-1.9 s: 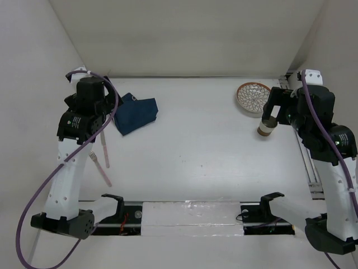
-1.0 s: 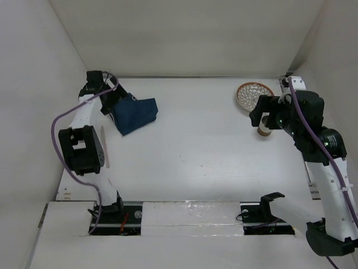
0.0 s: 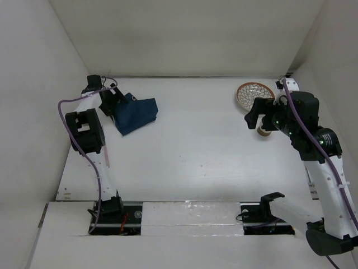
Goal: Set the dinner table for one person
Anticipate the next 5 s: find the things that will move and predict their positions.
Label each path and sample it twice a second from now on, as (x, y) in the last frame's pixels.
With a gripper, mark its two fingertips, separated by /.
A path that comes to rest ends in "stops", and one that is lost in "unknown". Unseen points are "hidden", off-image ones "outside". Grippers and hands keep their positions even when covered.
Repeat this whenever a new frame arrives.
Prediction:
blue cloth placemat: (134, 114) (139, 107) (154, 94) (171, 115) (179, 125) (179, 125) (176, 124) (168, 128) (158, 137) (157, 137) (164, 134)
robot's left gripper: (117, 111)/(127, 102) (128, 97)/(129, 96) (159, 86)/(160, 86) (192, 136)/(204, 139) (156, 125)/(174, 116) (138, 127)/(155, 116) (137, 131)/(155, 120) (134, 128)/(151, 115) (141, 142)/(156, 128) (146, 154)/(159, 141) (149, 154)/(161, 141)
robot's right gripper: (246, 116)/(268, 115) (245, 117)/(266, 116) (244, 117)/(265, 116) (244, 119)/(265, 119) (209, 129)/(223, 127) (200, 146)/(210, 145) (200, 145)/(200, 145) (162, 164)/(163, 160) (171, 152)/(184, 141) (181, 148)/(192, 141) (189, 139)/(189, 139)

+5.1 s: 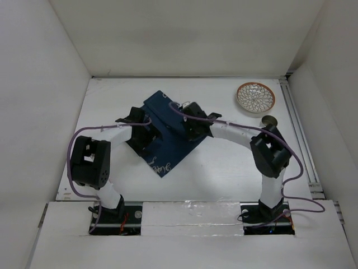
blue cloth placemat: (164, 133) (182, 122) (190, 111) (192, 107) (192, 109) (191, 118) stops
robot's left gripper: (149, 153)/(161, 141) (150, 143)/(163, 132) (154, 118)/(168, 110) (152, 119)/(167, 110) (151, 122)/(166, 113) (147, 132)/(163, 123) (147, 129)/(162, 121) (145, 128)/(161, 120) (146, 116)/(163, 107) (141, 107)/(158, 96) (138, 122)/(156, 113)
robot's right gripper: (190, 136)/(190, 136) (221, 121)/(239, 123) (207, 127)/(225, 125) (211, 126)/(228, 125) (210, 130)/(227, 129) (210, 140)/(227, 139) (208, 142)/(225, 141) (207, 143)/(225, 142) (212, 128)/(230, 129) (252, 84)/(269, 91) (271, 98)/(285, 108)

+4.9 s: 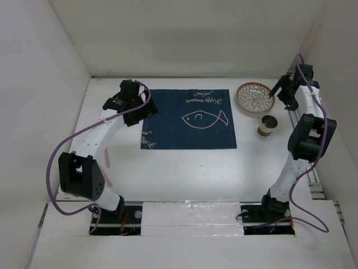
patterned plate with brown rim: (255, 98) (255, 98) (254, 97) (254, 96) (247, 88) (205, 98) (186, 111) (187, 117) stops
robot's left gripper: (138, 121)/(156, 112) (140, 120)/(158, 112) (142, 120)/(160, 112) (142, 121)/(160, 114) (144, 124)/(161, 116) (143, 124)/(160, 115) (142, 128)/(159, 118) stops
robot's right gripper: (270, 97)/(284, 108) (263, 108)/(273, 116) (267, 107)/(267, 107) (265, 107)/(265, 107) (261, 101)/(261, 101) (221, 93)/(221, 93) (203, 112)/(203, 112) (203, 118)/(203, 118) (202, 116)/(202, 116) (198, 111)/(205, 115) (222, 82)/(236, 86)

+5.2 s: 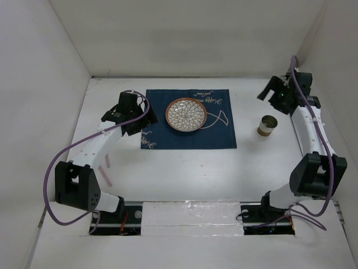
white and brown cup: (267, 126) (267, 126) (265, 121) (248, 107) (219, 89) (219, 89) (220, 93) stops
robot's left gripper: (140, 129)/(158, 121) (141, 131)/(158, 122) (141, 131)/(158, 122) (141, 131)/(158, 122) (140, 132)/(157, 124) (138, 134)/(156, 126) (138, 135)/(156, 127) (127, 138)/(145, 127) (106, 148)/(121, 133) (99, 150)/(115, 139) (102, 152)/(119, 143)
robot's right gripper: (257, 97)/(273, 106) (273, 121)/(285, 131) (275, 127)/(277, 129) (255, 96)/(255, 96) (226, 88)/(226, 89) (226, 90)/(226, 90) (226, 91)/(231, 92) (227, 63)/(245, 69) (222, 97)/(243, 99) (210, 124)/(230, 122) (205, 125)/(226, 120)

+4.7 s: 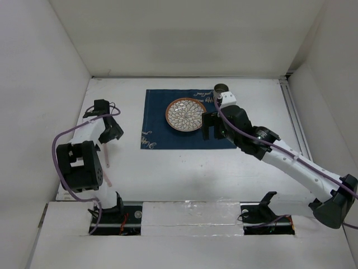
pink-handled knife: (105, 147) (105, 146) (111, 140) (122, 118) (180, 108) (220, 114) (223, 119) (224, 125) (224, 129) stops
robot's left gripper: (99, 149)/(116, 139) (104, 152)/(119, 143) (113, 145)/(119, 142) (119, 133)/(120, 133) (188, 95)/(189, 95) (223, 123)/(224, 122) (225, 123)/(226, 123) (224, 129)/(225, 129) (224, 133)/(225, 132) (223, 133)/(228, 131) (213, 128)/(230, 121)
robot's right gripper: (203, 128)/(223, 123) (206, 124)/(227, 119) (210, 116)/(231, 112) (215, 106)/(237, 104) (230, 94)/(252, 95) (231, 97)/(252, 99) (229, 98)/(249, 100) (228, 99)/(248, 100) (227, 102)/(247, 103) stops

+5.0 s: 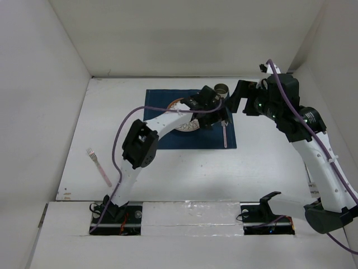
pink-handled fork: (99, 167) (99, 167) (99, 167) (99, 166) (105, 155) (129, 123) (151, 116) (153, 121) (151, 125) stops
robot's left gripper: (213, 128)/(230, 121) (112, 151)/(123, 134) (93, 174)/(103, 157) (99, 175)/(107, 163) (104, 155)/(105, 155) (128, 110)/(129, 109) (154, 118)/(155, 118) (152, 124)/(153, 124) (152, 127)/(153, 127) stops
robot's right gripper: (226, 101)/(247, 103) (222, 112)/(241, 112) (213, 121)/(231, 119) (215, 120)/(233, 117) (217, 119)/(235, 116) (217, 118)/(236, 115) (221, 116)/(241, 113) (223, 117)/(244, 114) (223, 119)/(243, 115) stops

